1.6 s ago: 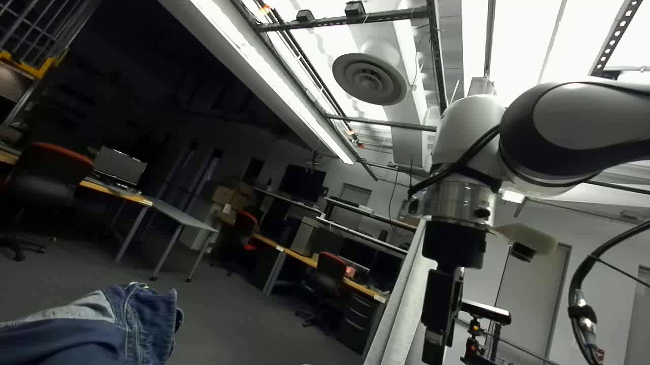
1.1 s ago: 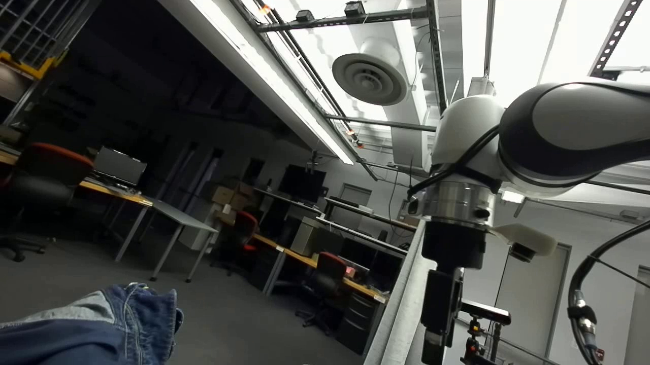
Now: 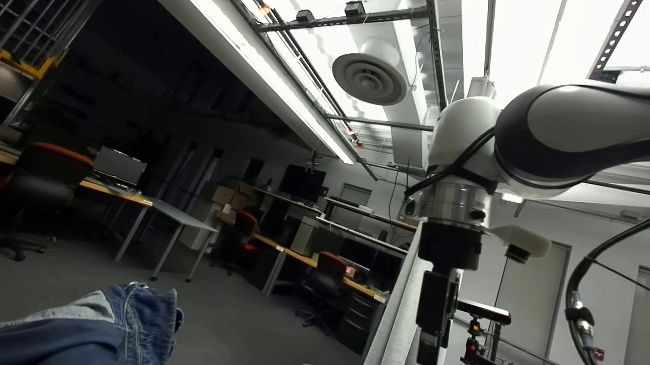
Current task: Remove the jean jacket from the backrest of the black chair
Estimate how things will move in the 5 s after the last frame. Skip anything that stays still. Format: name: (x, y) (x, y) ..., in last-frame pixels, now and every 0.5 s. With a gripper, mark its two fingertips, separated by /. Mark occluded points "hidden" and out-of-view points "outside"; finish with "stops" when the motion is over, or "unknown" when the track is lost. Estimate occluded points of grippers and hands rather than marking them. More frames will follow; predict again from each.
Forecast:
gripper: (438, 343)/(426, 362) (375, 347)/(353, 362) (322, 321)/(295, 325) (319, 324)/(293, 328) (275, 354)/outside (217, 342)/(188, 351) (201, 330)/(181, 335) (179, 325)/(154, 333) (161, 319)/(130, 328) (165, 322)/(134, 333) (180, 324)/(151, 334)

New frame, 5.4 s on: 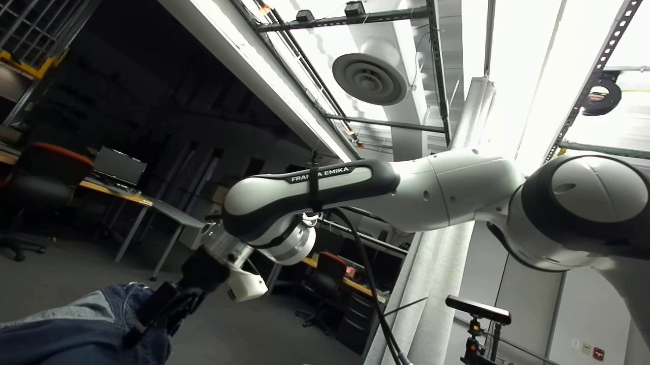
blue jean jacket: (102, 331) (94, 330) (103, 327) (131, 314) (167, 300) (202, 297) (223, 296) (252, 300) (264, 302) (288, 304) (342, 307)
gripper: (162, 333)/(130, 344) (137, 340)/(119, 346) (150, 319)/(147, 320) (198, 264)/(196, 263) (258, 228)/(256, 227) (293, 217)/(291, 216) (316, 220)/(314, 218) (343, 225)/(341, 223) (348, 224)/(346, 223) (369, 228)/(367, 227) (372, 232)/(371, 231)

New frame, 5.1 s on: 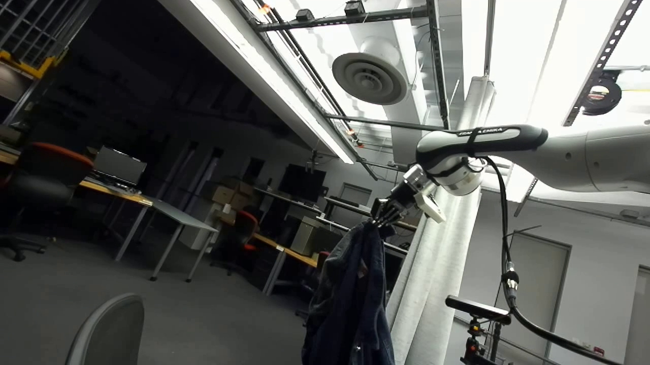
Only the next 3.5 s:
blue jean jacket: (349, 307) (306, 302) (259, 330) hidden hidden hidden hidden hidden
gripper: (369, 230)/(368, 230) (347, 212)/(346, 211) (338, 216)/(333, 215) (338, 218)/(326, 214) (311, 241)/(294, 239) (296, 289)/(271, 296) (297, 309)/(269, 320) (297, 313)/(268, 324)

